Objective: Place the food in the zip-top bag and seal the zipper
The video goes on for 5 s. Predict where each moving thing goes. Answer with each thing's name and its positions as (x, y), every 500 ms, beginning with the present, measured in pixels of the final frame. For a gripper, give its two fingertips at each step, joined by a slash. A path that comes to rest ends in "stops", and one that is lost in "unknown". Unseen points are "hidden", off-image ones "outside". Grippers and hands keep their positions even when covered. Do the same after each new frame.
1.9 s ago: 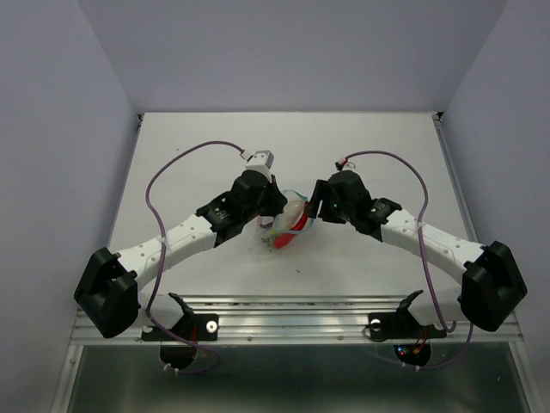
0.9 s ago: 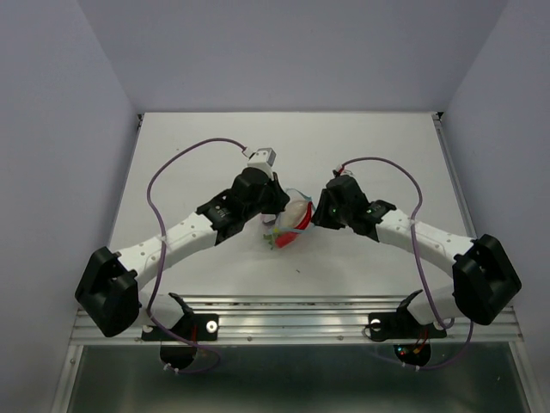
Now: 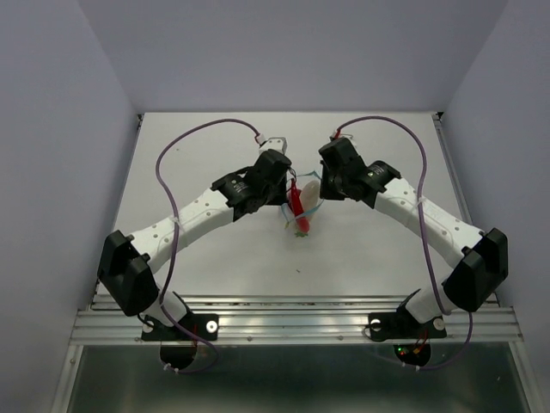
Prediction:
clear zip-top bag with blue zipper: (302, 205) (297, 213) (291, 209) (291, 215) stops
red chili pepper: (298, 209) (295, 218) (299, 216) (299, 223) (301, 225) (302, 226) (299, 228) (300, 230) (290, 223) (300, 229) (298, 227)
white radish with green leaves: (308, 201) (304, 210) (292, 208) (291, 217) (293, 218) (294, 217) (292, 218) (295, 219) (286, 217) (292, 221) (292, 217)
robot's left gripper: (283, 194)/(283, 194) (284, 200)/(284, 200) (292, 195)/(292, 195) (289, 199)/(289, 199) (292, 198)/(292, 198) stops
robot's right gripper: (324, 191)/(324, 191) (318, 199)/(318, 199) (309, 198)/(309, 198) (313, 201)/(318, 201) (320, 194)/(325, 194) (315, 198)/(318, 198) (313, 210)/(316, 209) (311, 219)/(321, 218) (301, 211)/(302, 211) (292, 214)/(295, 214) (299, 195)/(313, 186)

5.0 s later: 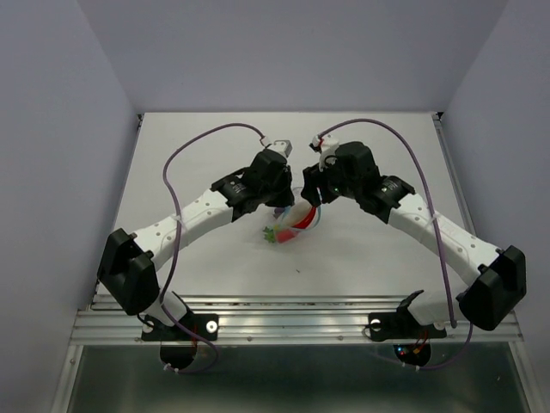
clear zip-top bag with blue zipper: (291, 217) (290, 219) (301, 209) (300, 200) (303, 204) (305, 208) (306, 208) (304, 204) (303, 200) (288, 197) (285, 195)
red chili pepper: (298, 227) (297, 228) (308, 217) (307, 210) (307, 213) (309, 216) (309, 217) (307, 215) (305, 212) (299, 207) (299, 204)
white radish with green leaves: (292, 217) (291, 219) (301, 209) (300, 203) (300, 206) (302, 209) (303, 208) (302, 204) (301, 200) (287, 201) (284, 200)
purple onion: (283, 209) (284, 208) (297, 196) (301, 190) (302, 194) (303, 196) (305, 197) (310, 199) (315, 200) (297, 195) (293, 194)
robot's left gripper: (293, 198)/(293, 198) (293, 202)/(293, 202) (266, 206)/(293, 209) (262, 220)/(285, 229) (265, 210)/(287, 224) (272, 207)/(292, 223) (288, 216)/(288, 217) (283, 203)/(283, 203) (284, 210)/(284, 210) (278, 207)/(279, 207) (279, 207)/(280, 207)
robot's right gripper: (300, 194)/(314, 184) (299, 196)/(299, 195) (308, 189)/(308, 189) (305, 177)/(305, 177) (308, 188)/(308, 188) (307, 190)/(307, 190) (309, 189)/(309, 189) (323, 177)/(323, 177) (307, 159)/(332, 144) (319, 192)/(346, 189) (285, 240)/(308, 230)

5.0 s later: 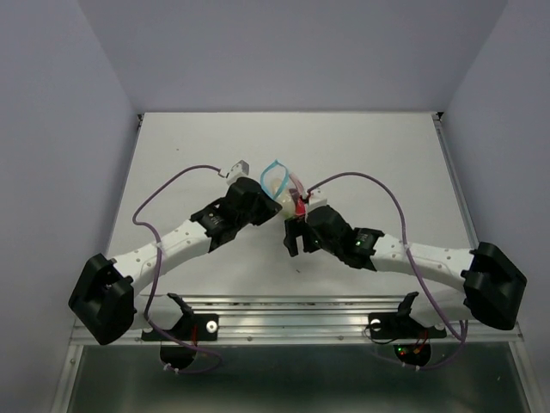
clear zip-top bag with blue zipper: (285, 195) (286, 195) (289, 196) (292, 196) (298, 202) (300, 204) stops
red chili pepper: (299, 204) (298, 202) (299, 198) (300, 198) (305, 205) (307, 208) (308, 213) stops
white radish with green leaves: (284, 200) (284, 199) (285, 199) (288, 198) (293, 202) (295, 204) (296, 197) (297, 200) (297, 202) (297, 204) (298, 199)
purple onion: (293, 194) (294, 195) hidden hidden (303, 197) (304, 197) (308, 196) (311, 200) stops
robot's left gripper: (279, 207)/(280, 207) (282, 209)/(283, 209) (284, 204)/(285, 203) (289, 205)/(290, 205) (293, 216)/(293, 216) (294, 216)/(295, 217) (281, 217)/(298, 224) (275, 214)/(293, 220) (289, 215)/(289, 215) (285, 220)/(285, 220) (280, 209)/(280, 209)
robot's right gripper: (285, 240)/(308, 230) (291, 229)/(293, 229) (296, 237)/(296, 237) (284, 244)/(307, 237) (320, 183)/(349, 186) (299, 175)/(319, 171) (318, 179)/(318, 179) (319, 184)/(319, 184) (318, 185)/(318, 185) (307, 182)/(323, 177) (310, 174)/(324, 146)

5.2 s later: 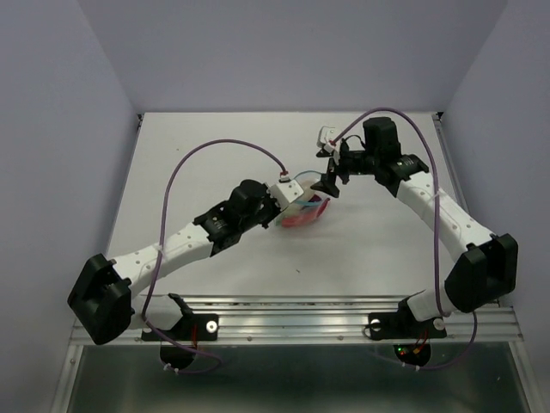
clear zip-top bag with blue zipper: (303, 201) (302, 202) (305, 205) (306, 206) (308, 207) (309, 209) stops
red chili pepper: (306, 217) (306, 218) (308, 219) (310, 220) (312, 220) (314, 221) stops
white radish with green leaves: (299, 197) (298, 199) (301, 203) (302, 205) (304, 206) (306, 208) stops
purple onion: (313, 203) (313, 202) (317, 199) (319, 202) (320, 203) (322, 204) (323, 205) (325, 205) (326, 208) (323, 213) (321, 214)
robot's left gripper: (278, 203)/(278, 203) (282, 205)/(282, 205) (284, 205)/(284, 205) (287, 206)/(287, 206) (287, 206)/(287, 206) (288, 209)/(288, 209) (289, 212)/(289, 212) (289, 212)/(289, 212) (288, 212)/(288, 212) (285, 209)/(285, 209) (284, 206)/(284, 206)
robot's right gripper: (309, 186)/(314, 157) (301, 200)/(297, 170) (288, 209)/(283, 187) (283, 213)/(279, 200) (282, 211)/(280, 205) (284, 215)/(281, 204) (286, 217)/(282, 206) (287, 216)/(283, 204) (287, 213)/(285, 208) (287, 208)/(287, 208) (290, 203)/(290, 203)

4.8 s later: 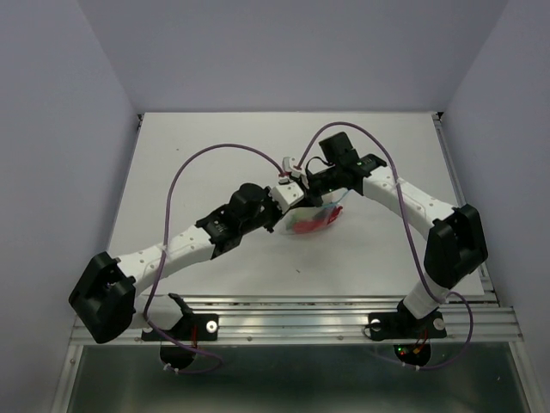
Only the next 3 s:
clear zip-top bag with blue zipper: (312, 213) (311, 213) (308, 209) (308, 207) (318, 206) (321, 188) (322, 181)
red chili pepper: (317, 223) (316, 224) (313, 220) (312, 216) (323, 215) (321, 190) (320, 181)
white radish with green leaves: (308, 211) (308, 210) (306, 206) (307, 203) (317, 201) (318, 187) (319, 182)
purple onion: (321, 213) (321, 214) (318, 210) (319, 207) (330, 205) (336, 191) (338, 187)
robot's left gripper: (285, 208)/(285, 208) (281, 207)/(281, 207) (273, 204)/(273, 204) (273, 201)/(273, 201) (272, 201)/(277, 205) (252, 177)/(278, 189) (202, 169)/(233, 160)
robot's right gripper: (289, 205)/(289, 205) (294, 202)/(294, 202) (315, 191)/(315, 191) (346, 182)/(346, 182) (353, 184)/(354, 178) (359, 181)/(368, 150) (374, 137)/(403, 139)

